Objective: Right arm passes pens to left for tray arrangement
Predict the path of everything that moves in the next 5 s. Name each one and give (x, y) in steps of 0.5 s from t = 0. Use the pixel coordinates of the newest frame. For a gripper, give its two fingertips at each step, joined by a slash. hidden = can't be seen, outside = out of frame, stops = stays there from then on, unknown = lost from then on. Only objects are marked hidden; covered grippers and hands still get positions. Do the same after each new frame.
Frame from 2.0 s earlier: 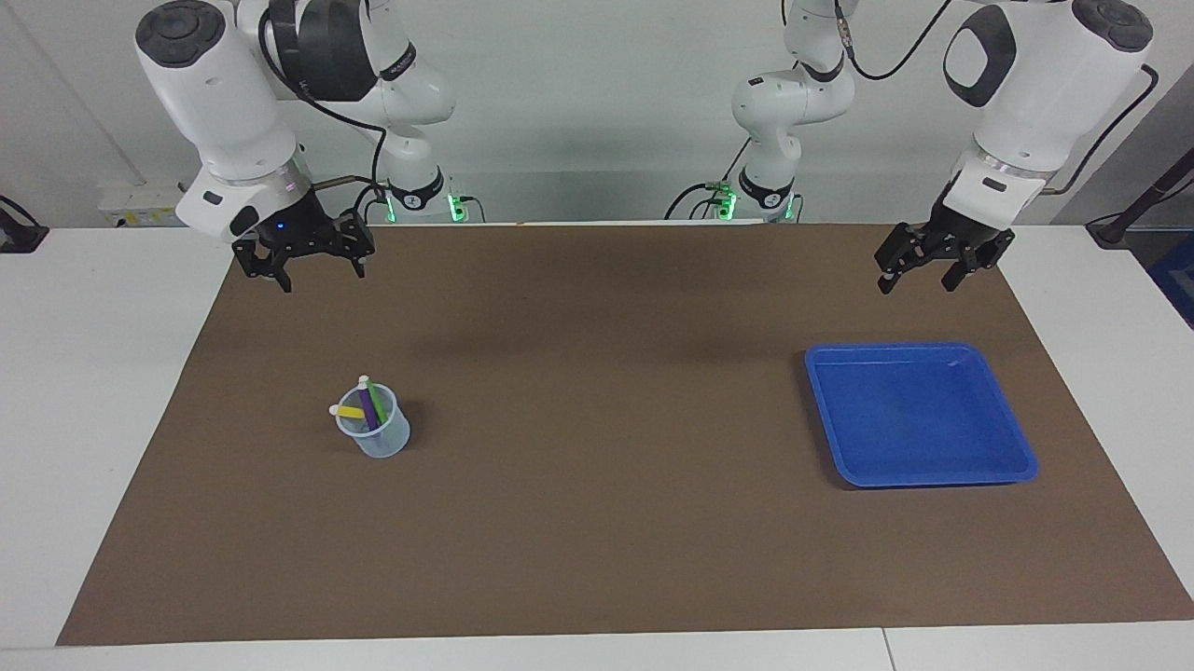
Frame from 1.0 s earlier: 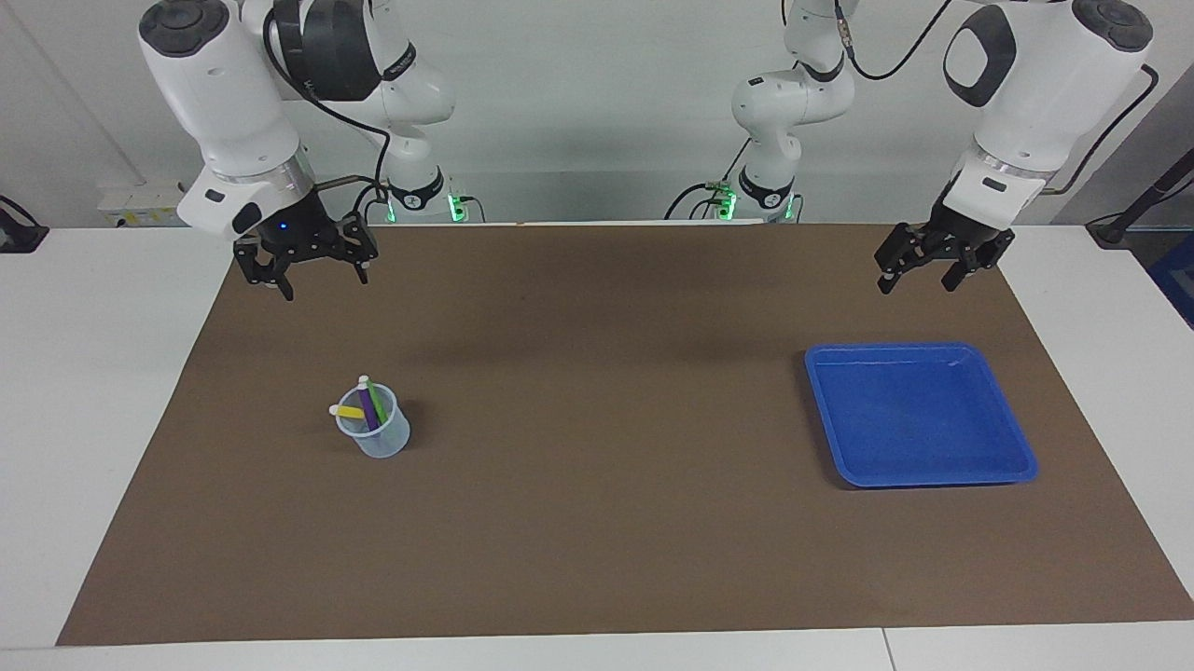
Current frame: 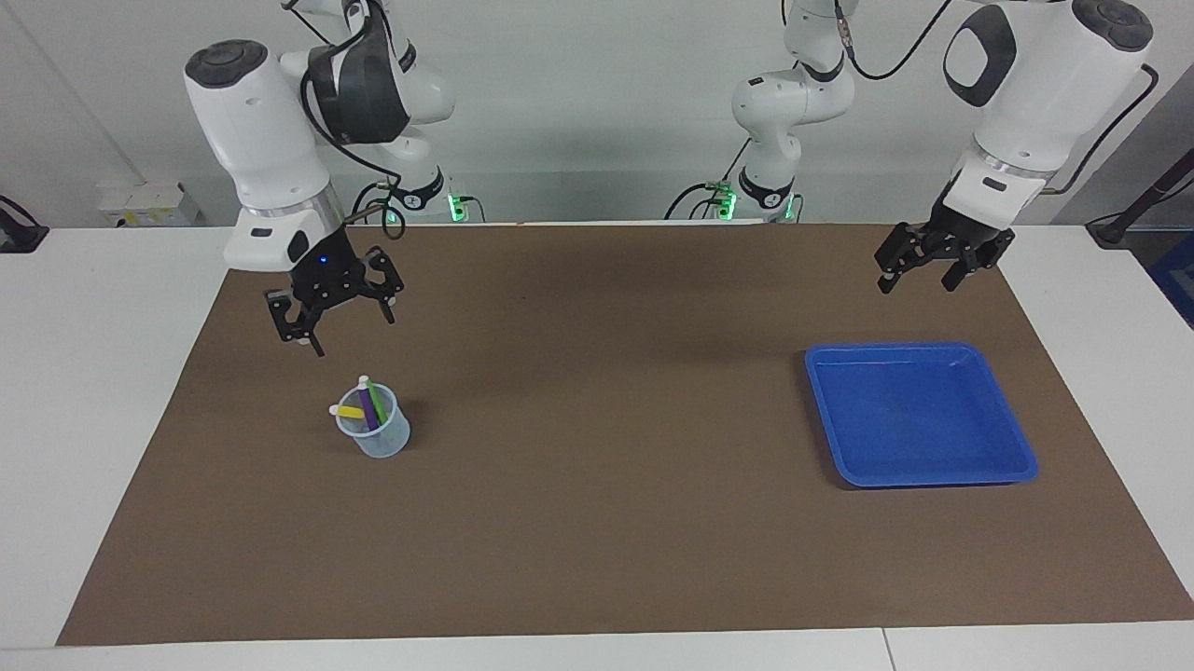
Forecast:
purple pen: (371, 416) (371, 416) (371, 416) (371, 416) (371, 416) (371, 416) (371, 416) (374, 412) (393, 405) (408, 392) (472, 355)
yellow pen: (362, 416) (362, 416) (362, 416) (362, 416) (362, 416) (362, 416) (362, 417) (365, 420) (382, 435) (374, 428) (369, 423)
robot's right gripper: (328, 366)/(390, 335) (344, 396)/(396, 367) (344, 403)/(381, 383) (352, 404)/(378, 389) (351, 406)/(376, 393) (355, 404)/(372, 395) (358, 402)/(368, 397) (357, 399)/(367, 393) (378, 386)/(388, 379) (390, 369)/(400, 362) (455, 334)/(465, 328)

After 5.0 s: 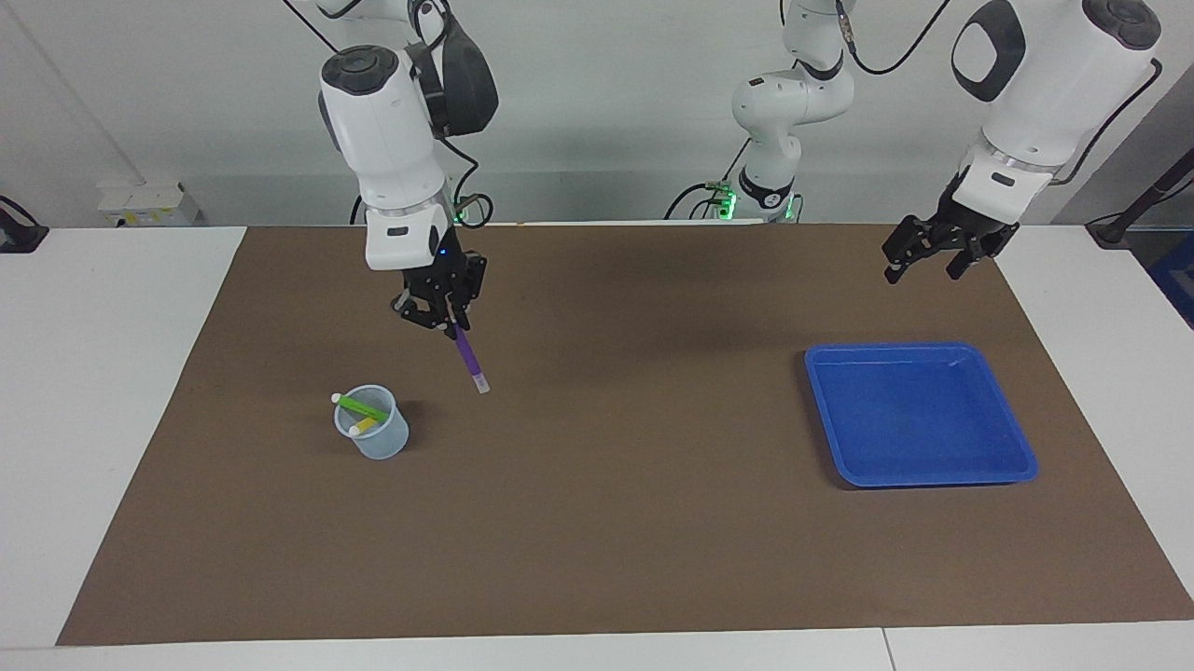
purple pen: (468, 356) (529, 334) (580, 315) (620, 297) (658, 281) (670, 275) (679, 270) (681, 270) (682, 269) (710, 268) (763, 269)
robot's left gripper: (895, 278)/(953, 272) (869, 272)/(905, 261) (841, 269)/(849, 245) (811, 281)/(802, 254) (759, 295)/(745, 264) (719, 300)/(708, 268) (685, 290)/(681, 259) (677, 279)/(676, 271) (678, 278)/(677, 272) (723, 281)/(722, 275) (749, 277)/(752, 272)
robot's right gripper: (452, 336)/(462, 329) (508, 314)/(518, 308) (558, 296)/(568, 289) (601, 275)/(611, 270) (639, 257)/(650, 253) (657, 247)/(667, 243) (657, 247)/(667, 244) (658, 246)/(669, 243) (659, 246)/(669, 242) (649, 250)/(677, 240) (590, 270)/(645, 247)

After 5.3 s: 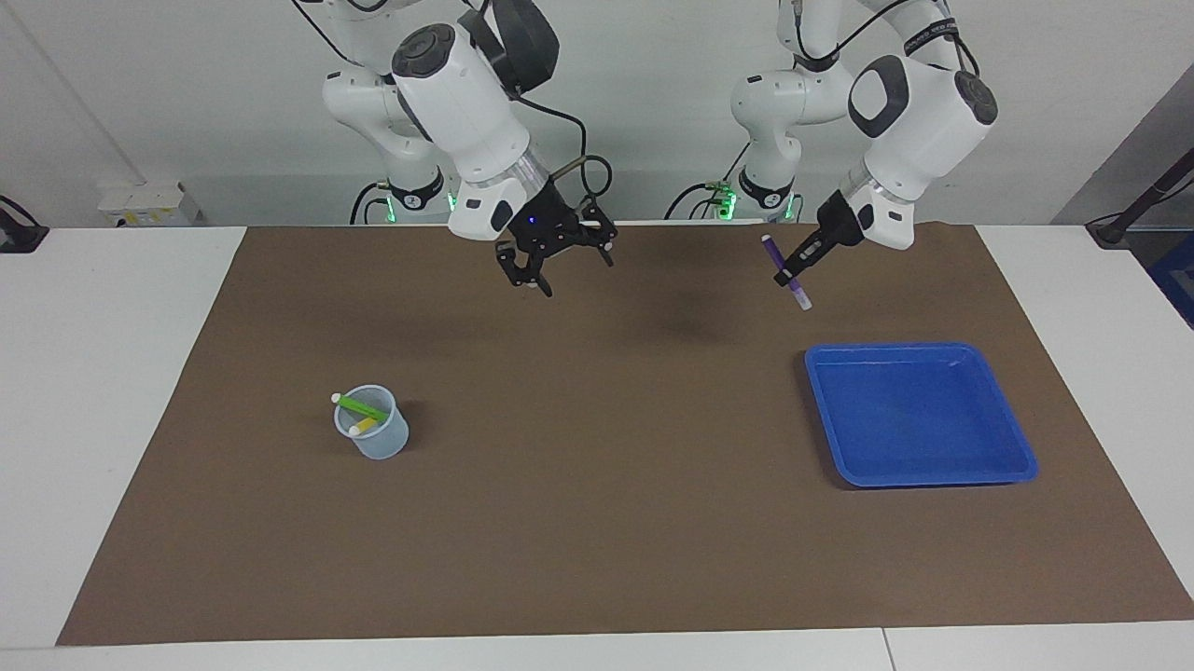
purple pen: (787, 272) (859, 304) (881, 334) (882, 367) (870, 395) (861, 405) stops
robot's left gripper: (779, 282)/(783, 278) (864, 315)/(871, 312) (877, 349)/(886, 347) (873, 390)/(881, 388) (864, 410)/(873, 409) (851, 413)/(859, 412) (852, 413)/(860, 412) (848, 413)/(864, 412) (837, 410)/(883, 406) (860, 412)/(906, 406) (887, 394)/(936, 388)
robot's right gripper: (552, 291)/(608, 264) (474, 334)/(526, 298) (405, 372)/(457, 335) (363, 416)/(416, 381) (342, 438)/(395, 404) (343, 442)/(389, 412) (352, 440)/(379, 423) stops

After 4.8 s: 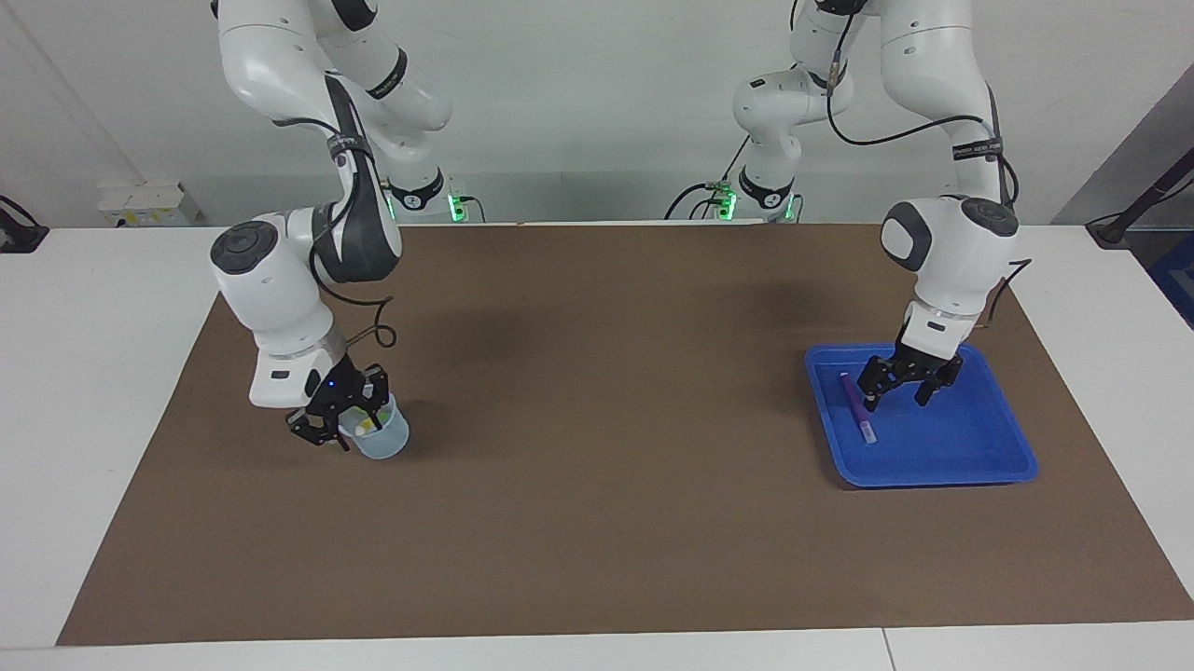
yellow pen: (369, 423) (369, 423) (369, 422) (374, 411) (388, 394) (444, 363) (513, 331) (583, 302) (641, 279) (671, 270) (681, 268)
robot's left gripper: (874, 408)/(922, 402) (898, 350)/(952, 345) (882, 290)/(943, 287) (879, 290)/(937, 284) (861, 288)/(907, 275) (831, 285)/(853, 266) (816, 286)/(802, 252) (793, 298)/(758, 255) (766, 306)/(731, 264) (740, 301)/(700, 258) (715, 297)/(684, 257)
robot's right gripper: (346, 447)/(376, 428) (352, 446)/(374, 432) (360, 442)/(371, 435) (363, 430)/(374, 423) (409, 399)/(419, 390) (456, 372)/(466, 364) (514, 345)/(524, 337) (582, 312)/(593, 307) (632, 291)/(643, 287) (659, 282)/(670, 279) (661, 282)/(672, 279)

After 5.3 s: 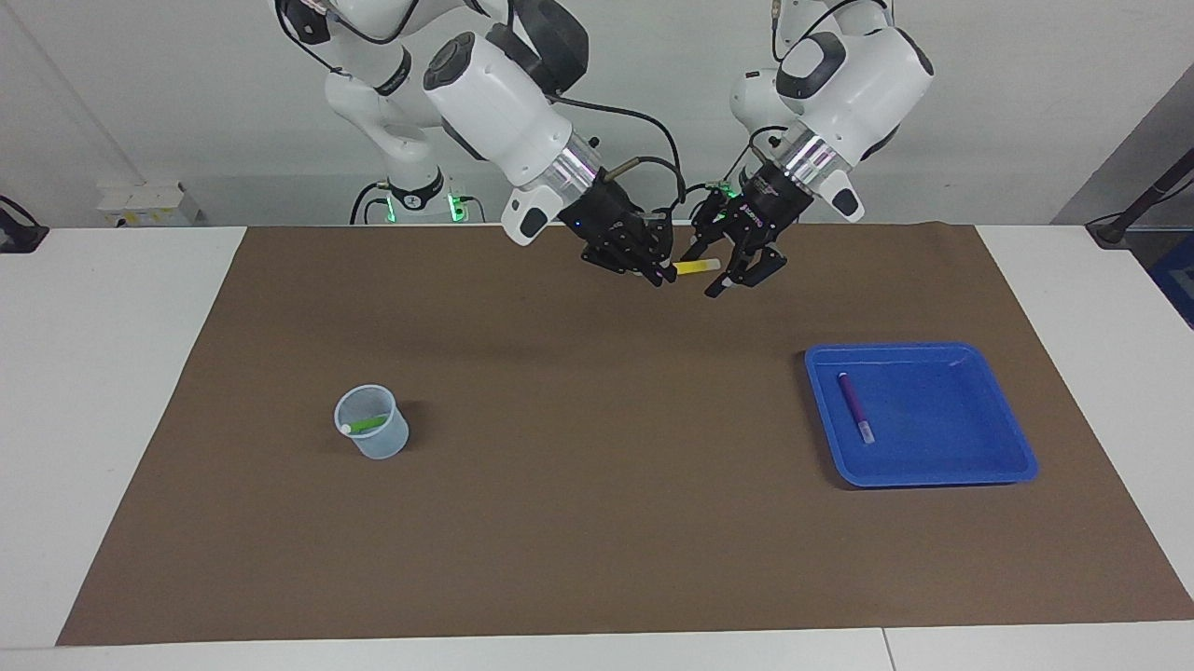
yellow pen: (681, 268) (685, 271) (690, 272) (700, 270) (708, 262) (740, 264) (792, 280) (859, 317) (910, 348) (919, 385) (921, 414)
robot's left gripper: (714, 296)/(688, 264) (702, 291)/(687, 270) (699, 288)/(693, 279) (709, 284)/(704, 276) (710, 272)/(710, 266) (744, 277)/(749, 273) (803, 285)/(813, 283) (856, 323)/(867, 322) (910, 361)/(921, 360) (923, 414)/(934, 413) (918, 420)/(928, 419)
robot's right gripper: (661, 282)/(672, 279) (661, 283)/(672, 279) (662, 281)/(673, 277) (642, 286)/(676, 276) (570, 317)/(627, 288) (519, 346)/(573, 310) (427, 387)/(480, 349) (371, 423)/(422, 386) (350, 448)/(394, 415) (345, 452)/(389, 418) (342, 450)/(383, 419)

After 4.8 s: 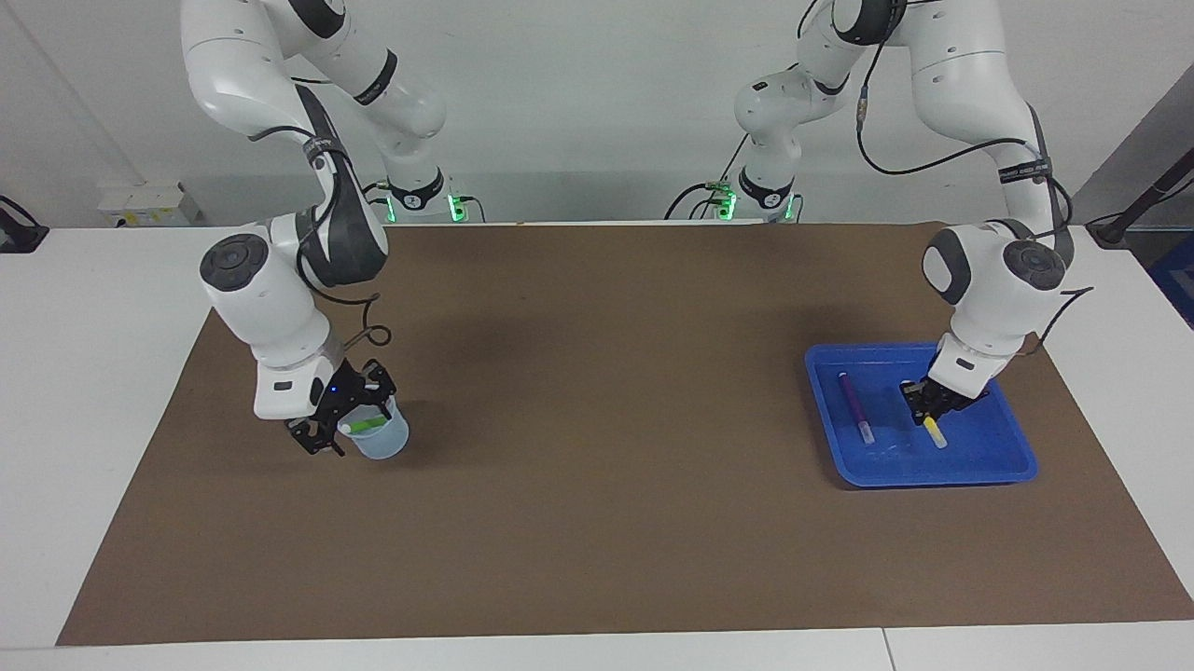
robot's left gripper: (922, 420)/(932, 419) (913, 417)/(922, 416) (904, 415)/(913, 414) (895, 416)/(921, 411) (891, 412)/(937, 404) (913, 394)/(964, 384) (912, 329)/(972, 319) (894, 299)/(958, 290) (890, 298)/(946, 283) (876, 295)/(927, 277) (829, 282)/(853, 252)
robot's right gripper: (342, 452)/(385, 419) (343, 449)/(383, 418) (344, 447)/(383, 417) (347, 442)/(378, 418) (351, 439)/(374, 421) (353, 435)/(378, 416) (355, 437)/(378, 420) (357, 436)/(381, 418) (363, 432)/(376, 423) stops

